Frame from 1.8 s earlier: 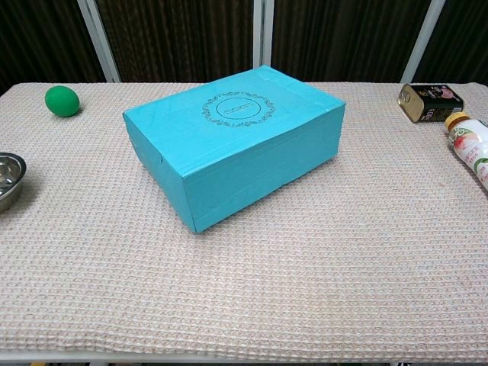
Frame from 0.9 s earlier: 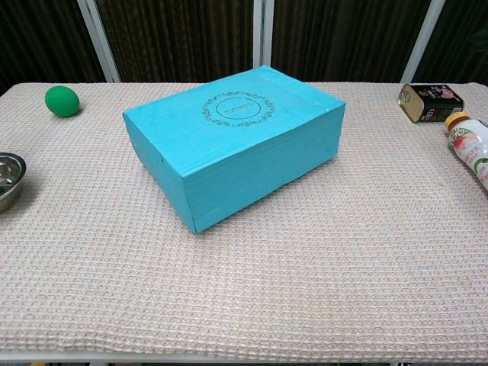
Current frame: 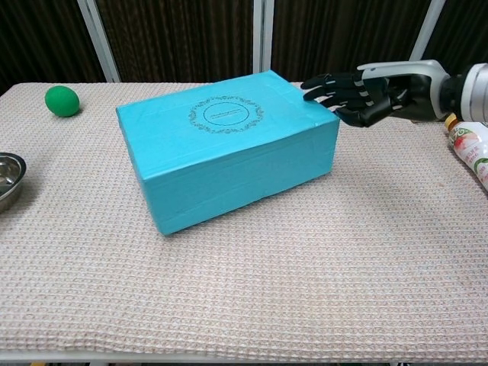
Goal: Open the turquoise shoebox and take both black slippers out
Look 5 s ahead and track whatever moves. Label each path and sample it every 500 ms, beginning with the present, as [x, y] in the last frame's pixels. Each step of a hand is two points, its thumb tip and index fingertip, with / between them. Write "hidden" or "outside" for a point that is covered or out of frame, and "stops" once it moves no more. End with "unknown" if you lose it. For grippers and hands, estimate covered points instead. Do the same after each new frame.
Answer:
turquoise shoebox: [227, 149] [226, 150] [226, 150] [227, 152] [230, 162] [241, 171] [248, 173] [248, 173] [228, 173] [215, 168] [229, 146]
left robot hand: outside [0, 164]/[5, 104] [18, 179]/[33, 115] [59, 193]/[83, 127] [92, 200]/[121, 131] [95, 192]/[125, 119] outside outside outside outside outside
right robot hand: [334, 112]/[301, 86] [319, 92]/[286, 49] [265, 98]/[239, 54] [239, 114]/[220, 76] [263, 128]/[239, 89] [302, 126]/[268, 75] [362, 131]/[319, 63] [373, 155]/[320, 80] [340, 161]/[295, 111] [339, 149]/[300, 105] [345, 105]/[337, 82]

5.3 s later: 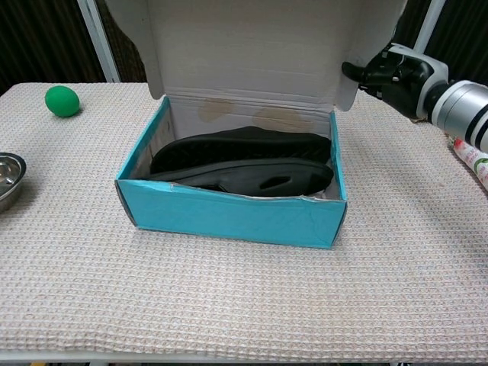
turquoise shoebox: [242, 128] [256, 134] [252, 148] [252, 149] [252, 149] [250, 149] [232, 152] [222, 152] stops
black slipper: [242, 153] [254, 150] [254, 149] [254, 149] [254, 149] [249, 150] [229, 137] [286, 75] [361, 67] [409, 112] [396, 120]
black slipper: [242, 183] [257, 175] [257, 174] [257, 175] [257, 175] [254, 175] [232, 176] [220, 176] stops
left robot hand: outside outside outside outside outside outside outside [3, 114]/[32, 34] [19, 118]/[53, 34] [45, 124]/[87, 34] [119, 147]/[178, 71]
right robot hand: [343, 67]/[366, 72] [348, 39]/[372, 36] [356, 30]/[379, 10] [333, 77]/[319, 26] [286, 141]/[235, 85] [254, 154]/[211, 126] [222, 140]/[190, 119] [277, 64]/[264, 42] [361, 41]/[357, 17] [423, 78]/[418, 44] outside

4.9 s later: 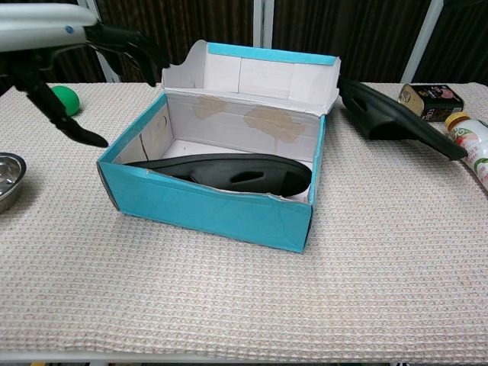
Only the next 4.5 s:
turquoise shoebox: [223, 151] [223, 151] [223, 151] [223, 151] [224, 154] [230, 160] stops
black slipper: [396, 118] [393, 128] stops
black slipper: [220, 176] [220, 176] [219, 176] [219, 176] [222, 162] [212, 103] [112, 42] [58, 102] [74, 137] [80, 140]
left robot hand: [108, 145]/[168, 66] [167, 156]/[221, 91] [175, 177]/[233, 121] [180, 181]/[228, 149] [192, 167]/[231, 137] [184, 106]/[219, 65] [84, 40]/[116, 10] [40, 91]/[48, 45] [56, 110]/[56, 50] outside

